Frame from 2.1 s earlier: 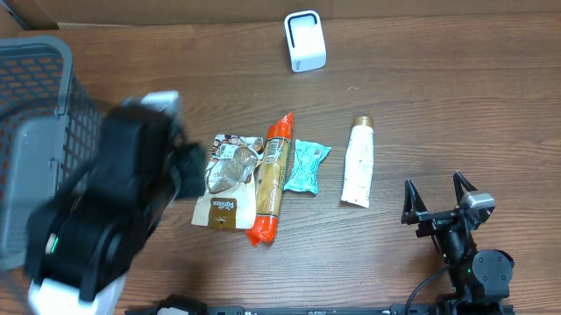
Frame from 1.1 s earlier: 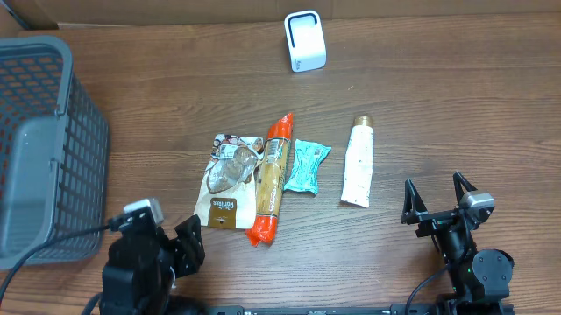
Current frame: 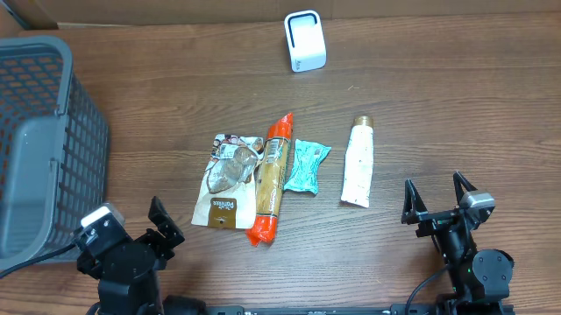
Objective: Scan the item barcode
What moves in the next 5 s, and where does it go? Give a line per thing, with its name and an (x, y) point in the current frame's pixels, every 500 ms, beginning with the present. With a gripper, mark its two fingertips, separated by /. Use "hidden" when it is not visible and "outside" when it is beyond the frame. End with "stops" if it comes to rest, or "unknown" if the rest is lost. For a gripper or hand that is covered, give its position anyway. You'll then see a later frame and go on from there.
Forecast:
white tube with gold cap: (359, 163) (359, 163) (359, 163) (359, 163) (359, 163) (359, 163) (359, 163) (356, 163) (357, 162) (352, 155) (344, 153)
robot's right gripper: (408, 181)/(453, 174) (408, 181)/(453, 174) (408, 181)/(453, 174) (397, 187)/(440, 174) (380, 163)/(417, 146) (359, 158)/(385, 159) (351, 164)/(370, 165) (359, 161)/(360, 161) (358, 156)/(358, 156) (362, 157)/(362, 157) (346, 162)/(346, 162)

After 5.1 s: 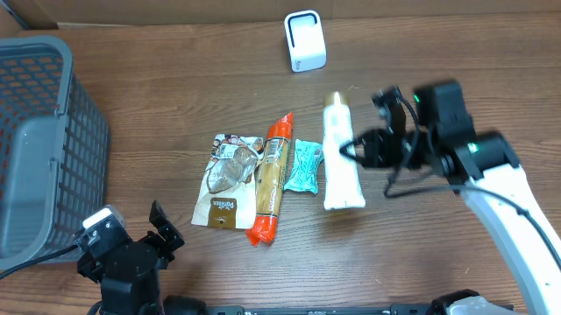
white tube with gold cap: (342, 152) (333, 66) (338, 36) (334, 31) (328, 30) (326, 50) (381, 79) (436, 108) (443, 127) (451, 146) (451, 146)
robot's right gripper: (343, 148)/(343, 148) (339, 61)/(339, 61) (337, 38)/(337, 38) (335, 38)/(335, 38) (325, 33)/(325, 33) (322, 48)/(322, 48) (391, 68)/(391, 68) (444, 111)/(444, 111) (449, 137)/(463, 160) (367, 131)/(386, 143) (303, 173)/(317, 176)

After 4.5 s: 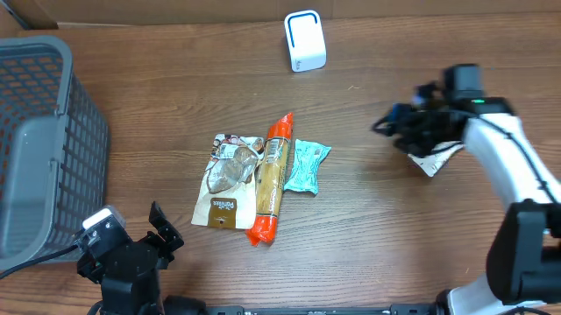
teal packet: (307, 166) (306, 167) (306, 167) (327, 159) (336, 151) (335, 151) (332, 147) (331, 142) (332, 143) stops
robot's right gripper: (367, 131)/(386, 143) (303, 173)/(317, 176) (308, 182)/(320, 185) (336, 173)/(337, 173) (350, 147)/(366, 151) (338, 166)/(357, 178) (339, 157)/(350, 164) (344, 129)/(366, 141) (334, 141)/(355, 143) (335, 147)/(336, 147) (351, 147)/(351, 147)

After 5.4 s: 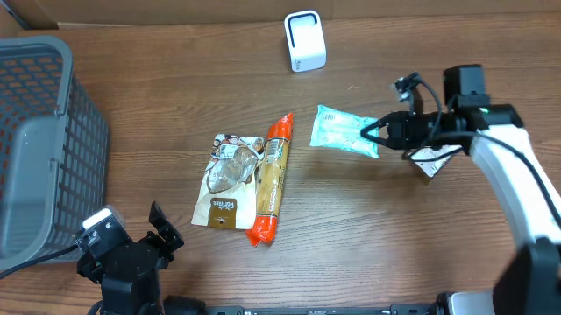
teal packet: (345, 131) (360, 129) (364, 114) (345, 50) (329, 15) (317, 16) (314, 21) (326, 27) (351, 41) (384, 64) (431, 100)
robot's right gripper: (364, 134)/(364, 134) (387, 134)/(387, 134) (391, 127)/(391, 127) (357, 45)/(357, 45) (343, 14)/(343, 14) (322, 19)/(322, 19) (319, 22)/(319, 22) (322, 23)/(322, 23) (342, 38)/(342, 38) (436, 66)/(436, 66) (448, 107)/(448, 107)

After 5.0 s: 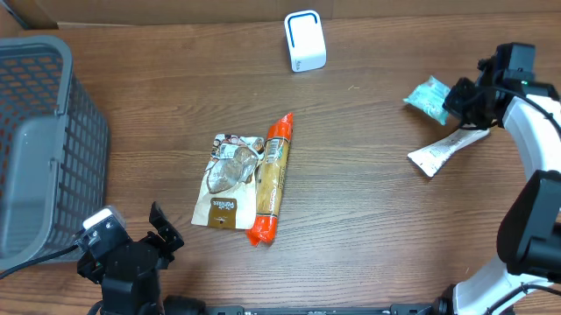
teal packet: (431, 100) (433, 113) stops
spaghetti pack with orange ends: (272, 179) (272, 179) (272, 179) (272, 179) (271, 179) (271, 179) (272, 179) (274, 180) (281, 182) stops
robot's right gripper: (448, 107)/(448, 107) (447, 114)/(462, 125) (387, 106)/(412, 118) (295, 153)/(322, 158) (264, 176)/(290, 180) (260, 184)/(282, 188) (266, 190)/(274, 191) (282, 181)/(284, 181) (292, 188)/(293, 188) (285, 187)/(297, 187) (278, 186)/(291, 186)

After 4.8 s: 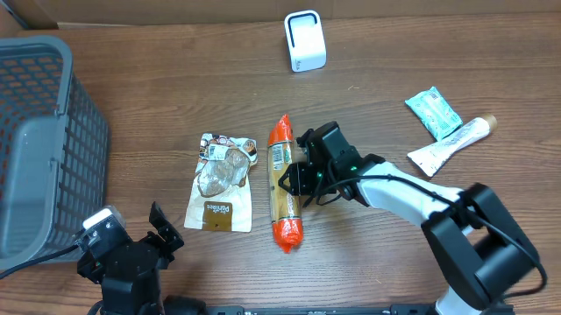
spaghetti pack with orange ends: (284, 184) (279, 185) (280, 185) (274, 185) (282, 179) (305, 145) (309, 144) (314, 141) (330, 95) (333, 46) (332, 40)
robot's right gripper: (281, 184)/(294, 184) (272, 187)/(289, 187) (275, 184)/(295, 185) (276, 189)/(277, 190) (280, 182)/(282, 182) (306, 147)/(307, 147) (307, 147)/(308, 147) (313, 157)/(314, 157) (330, 108)/(334, 107) (336, 51)/(339, 49) (336, 39)/(337, 37)

